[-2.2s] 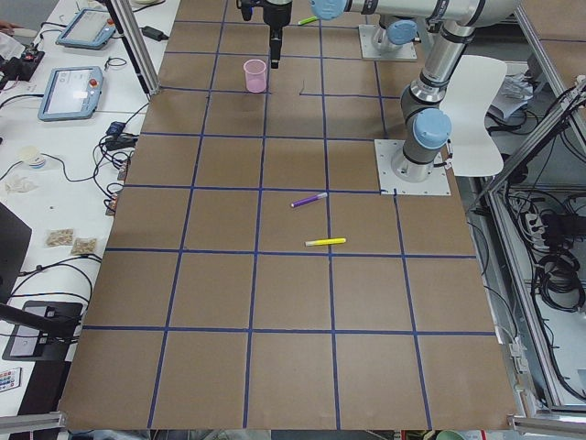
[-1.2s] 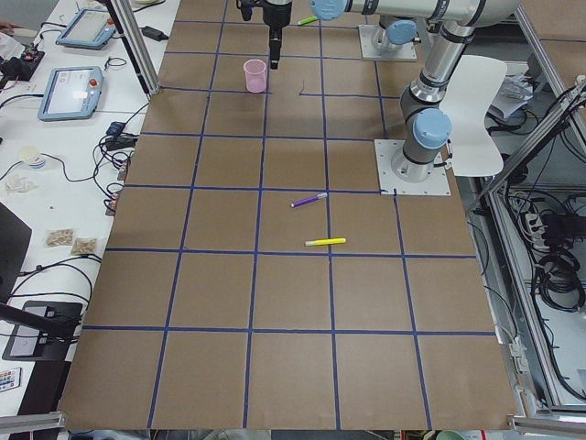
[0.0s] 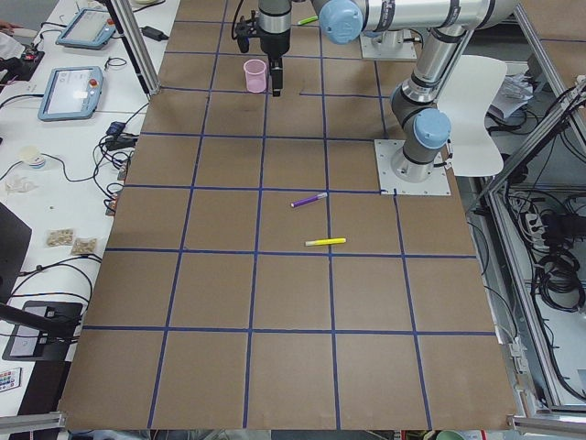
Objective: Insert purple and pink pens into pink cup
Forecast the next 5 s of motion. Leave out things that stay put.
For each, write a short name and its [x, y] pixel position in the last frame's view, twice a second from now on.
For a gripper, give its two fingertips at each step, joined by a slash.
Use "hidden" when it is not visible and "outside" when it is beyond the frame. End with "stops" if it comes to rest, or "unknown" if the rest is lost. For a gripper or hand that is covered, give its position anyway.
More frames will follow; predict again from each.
robot's left gripper: [277, 95]/[274, 75] [287, 149]/[277, 127] [294, 181]/[281, 160] [295, 198]/[285, 177] [299, 209]/[288, 188] [302, 208]/[291, 190] [302, 206]/[292, 191] [302, 204]/[295, 193] [300, 201]/[297, 196] [298, 200]/[296, 197] [296, 199]/[294, 196]
robot's right gripper: outside outside outside outside [294, 3]/[279, 2] [295, 6]/[281, 6] [290, 8]/[285, 8] [289, 2]/[286, 2] outside outside [268, 8]/[265, 7]

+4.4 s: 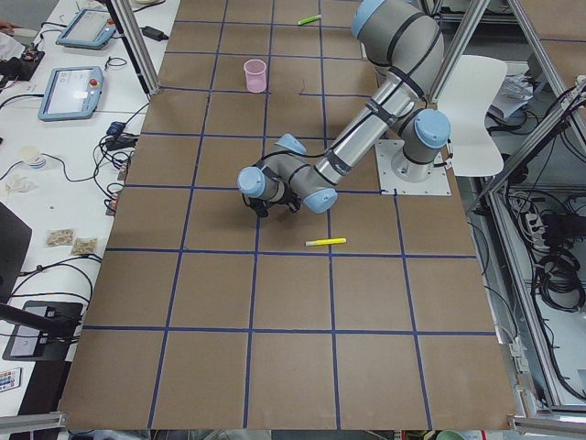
purple pen: hidden hidden hidden [300, 188] [298, 186] [292, 176] [283, 162] [274, 147] [267, 116] [259, 83] [255, 65]
pink pen: hidden hidden hidden [257, 46] [256, 52] hidden hidden hidden hidden hidden [255, 71]
robot's left gripper: [299, 201]/[297, 197] [296, 200]/[294, 196] [293, 199]/[291, 195] [288, 194]/[286, 191] [287, 191]/[285, 188] [284, 190]/[282, 186] [277, 181]/[275, 177] [265, 152]/[263, 148] [248, 91]/[246, 88] [250, 64]/[248, 60] [248, 62]/[246, 59]
robot's right gripper: outside outside [265, 31]/[261, 30] [263, 37]/[260, 36] [262, 41]/[258, 40] [263, 50]/[260, 49] [266, 53]/[255, 49] [256, 25]/[238, 16] outside outside outside

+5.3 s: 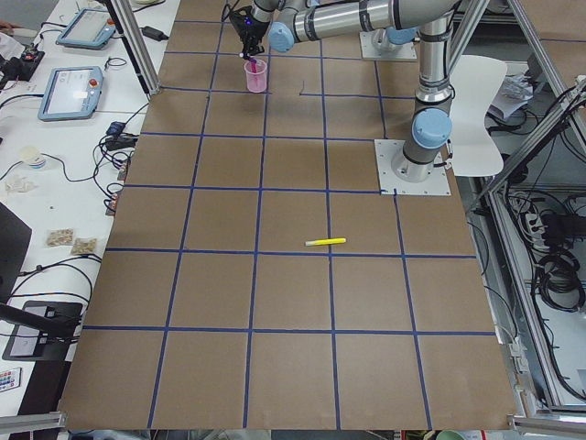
robot's left gripper: [247, 61]/[245, 58] [244, 62]/[242, 59] [247, 62]/[245, 59] [249, 64]/[247, 61] [250, 67]/[248, 63] [250, 71]/[245, 62] [248, 72]/[239, 55] [257, 79]/[251, 60] [280, 68]/[279, 49] [276, 68]/[279, 50] [267, 70]/[269, 51]

